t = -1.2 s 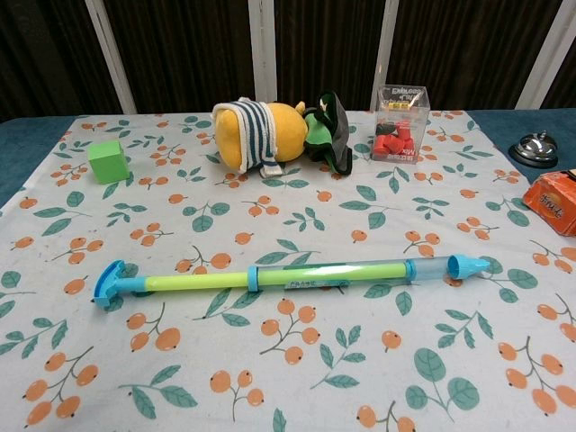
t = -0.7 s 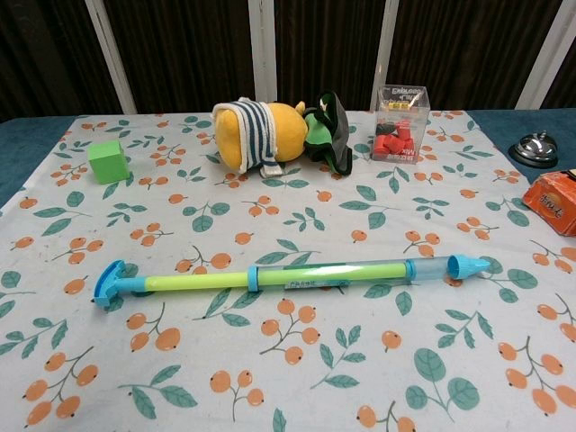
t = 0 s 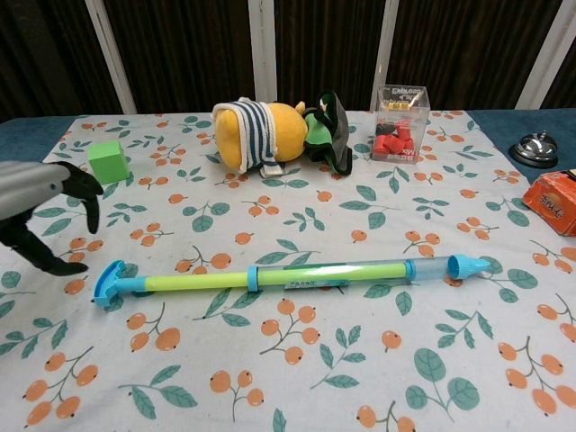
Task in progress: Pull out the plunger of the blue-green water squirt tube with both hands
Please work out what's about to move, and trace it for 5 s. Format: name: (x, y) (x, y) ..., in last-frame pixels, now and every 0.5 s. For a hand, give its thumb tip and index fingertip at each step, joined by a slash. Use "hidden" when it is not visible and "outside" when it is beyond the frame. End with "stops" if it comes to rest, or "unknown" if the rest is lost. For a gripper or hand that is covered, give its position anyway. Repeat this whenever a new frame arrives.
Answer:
blue-green water squirt tube: (292, 275) (292, 275) (292, 275) (294, 274) (300, 269) (307, 266) (305, 265) (303, 265) (307, 270) (312, 276) (314, 276)
left robot hand: (87, 268)/(93, 232) (131, 292)/(135, 265) (144, 294)/(143, 275) (147, 290)/(145, 273) (154, 283)/(151, 267) (161, 277)/(158, 261) (158, 275)/(154, 259) stops
right robot hand: outside outside outside outside outside (538, 269)/(496, 180) (501, 284)/(468, 208) (495, 295)/(469, 236) (495, 297)/(479, 258) (492, 298)/(488, 277) (487, 300)/(484, 277)

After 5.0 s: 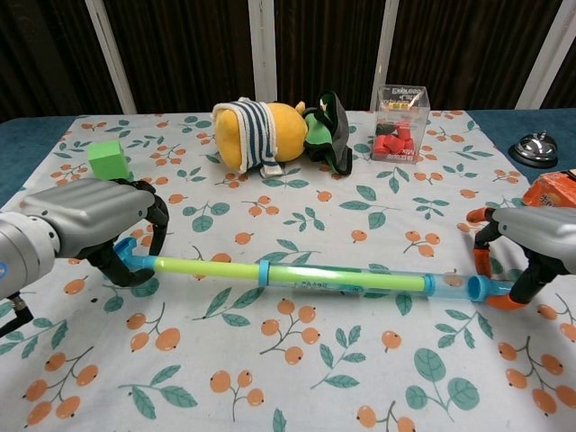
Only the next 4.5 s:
blue-green water squirt tube: (313, 276) (319, 277) (323, 273) (326, 268) (333, 261) (328, 259) (319, 262) (320, 271) stops
left robot hand: (154, 272)/(152, 257) (161, 274)/(159, 259) (158, 274)/(156, 260) (145, 274)/(143, 259) (124, 273)/(121, 258) (106, 265)/(104, 251) (88, 260)/(87, 244) (83, 274)/(111, 209) (76, 272)/(116, 173) outside
right robot hand: (487, 300)/(484, 277) (484, 301)/(478, 276) (496, 293)/(492, 268) (518, 282)/(514, 257) (552, 267)/(548, 242) outside outside outside outside outside

